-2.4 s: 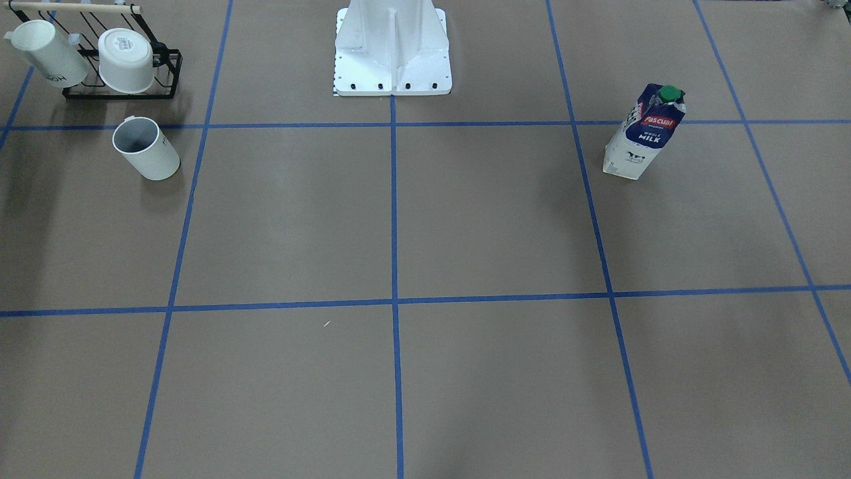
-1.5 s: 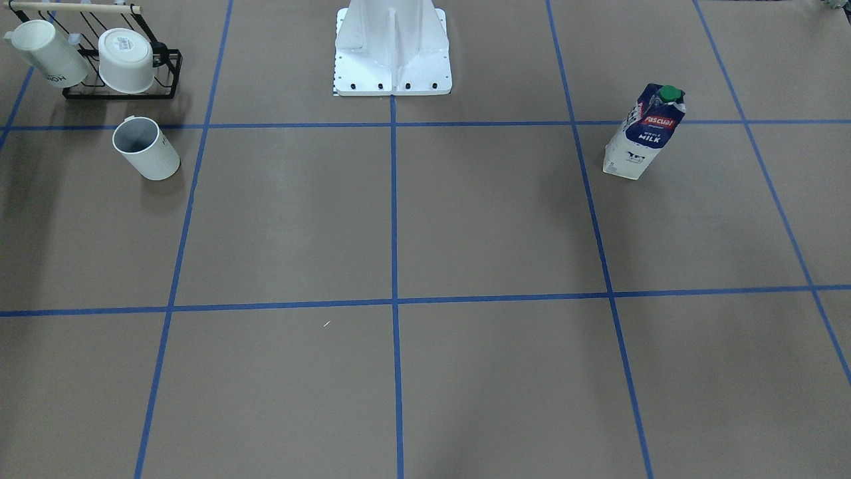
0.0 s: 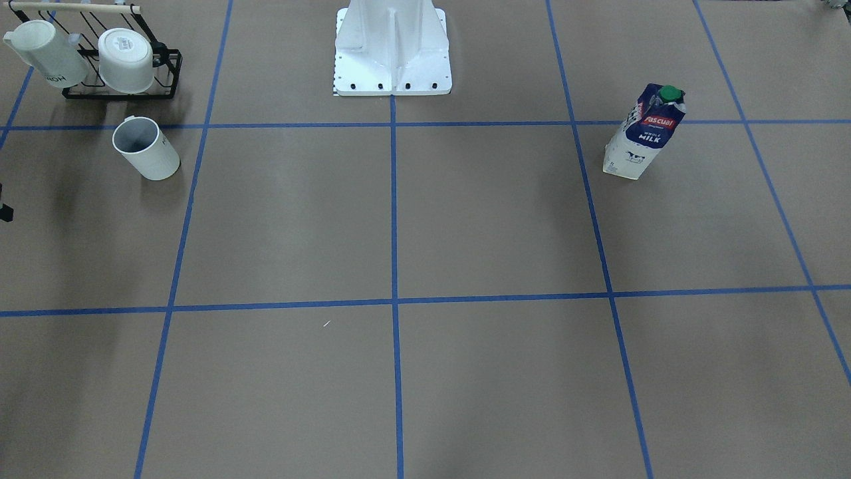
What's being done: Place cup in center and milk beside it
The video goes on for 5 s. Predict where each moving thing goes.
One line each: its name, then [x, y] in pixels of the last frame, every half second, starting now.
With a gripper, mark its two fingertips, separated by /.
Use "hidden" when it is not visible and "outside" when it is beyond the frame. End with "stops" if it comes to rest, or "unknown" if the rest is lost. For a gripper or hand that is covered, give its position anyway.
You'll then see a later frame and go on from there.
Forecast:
white cup with handle: [146, 148] [146, 148] [146, 148] [146, 148] [146, 149] [177, 178] [223, 221] [268, 264] [347, 280] [379, 288] [378, 290]
robot's right gripper: [9, 217]/outside [100, 177]/[53, 206] [124, 142]/[88, 175] [138, 143]/[103, 175] [137, 154]/[121, 170] [121, 160]/[120, 162] [138, 213]/[136, 215] [233, 273]/[231, 274] [332, 295]/[330, 295] [363, 289]/[360, 290] [360, 293]/[358, 293]

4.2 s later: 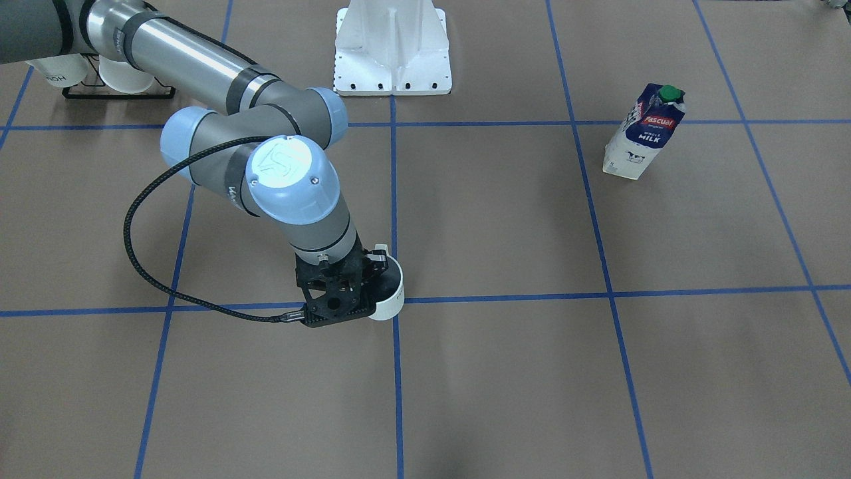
robot's left gripper: outside outside outside outside outside/[828, 149] [740, 108]/[690, 99] [685, 107]/[637, 95] [692, 104]/[644, 92] [698, 102]/[650, 90] [692, 107]/[644, 96] [685, 119]/[638, 109]
robot's right gripper: [353, 291]/[351, 291] [363, 291]/[361, 291] [358, 293]/[353, 294] [349, 284]/[305, 293] [264, 287]/[203, 291] [208, 284]/[146, 286] [199, 283]/[137, 284] stops

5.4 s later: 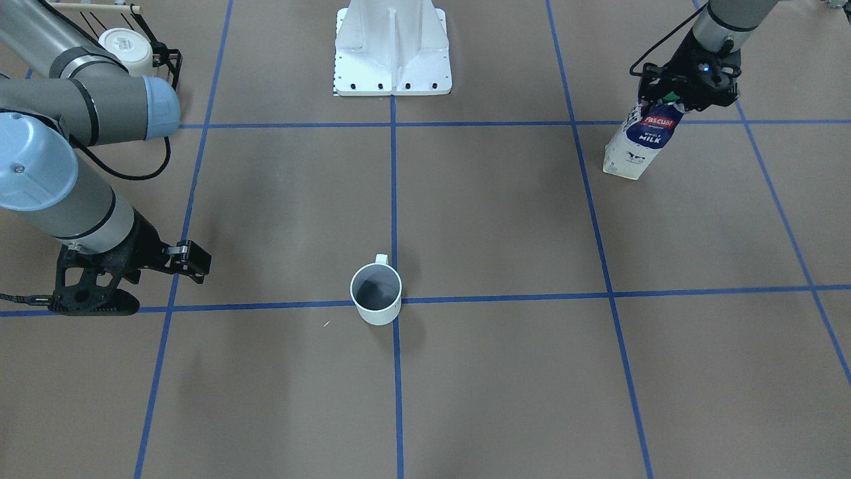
blue and white milk carton: [644, 132] [639, 132] [615, 141] [559, 173] [510, 220] [460, 266] [442, 272] [428, 272] stops
robot's left gripper: [673, 122]/[642, 115] [675, 116]/[652, 111] [642, 125]/[618, 121] [581, 156]/[555, 154] [516, 225]/[490, 224] [475, 261]/[449, 261] [452, 265]/[426, 265] [441, 262]/[415, 261] [469, 258]/[410, 257] [644, 234]/[585, 234] [849, 215]/[793, 216]
robot's right gripper: [200, 278]/[140, 279] [199, 278]/[140, 279] [199, 278]/[140, 279] [197, 278]/[137, 279] [196, 277]/[136, 277] [195, 277]/[136, 277] [194, 277]/[134, 277] [193, 277]/[134, 277] [194, 276]/[135, 277] [168, 286]/[106, 284] [110, 290]/[46, 285]

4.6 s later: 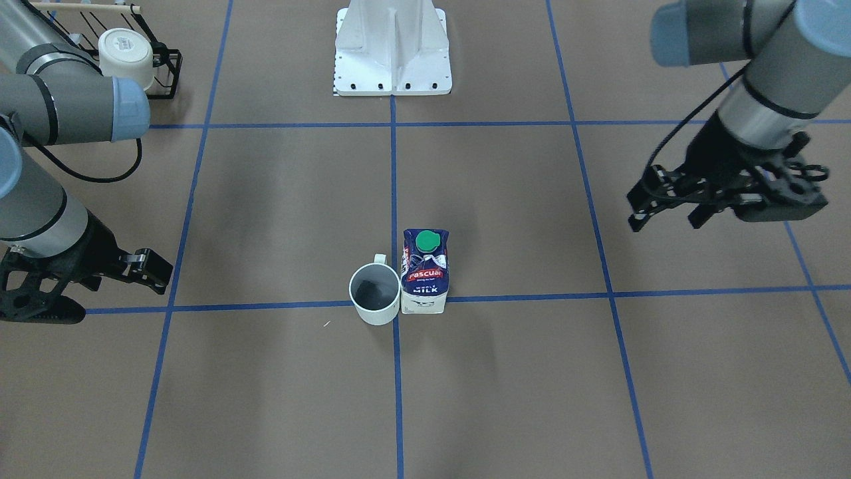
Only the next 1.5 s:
robot's left gripper: [688, 227]/[631, 229] outside/[823, 211] outside outside
robot's right gripper: [161, 288]/[99, 285] [84, 291]/[19, 285] outside outside

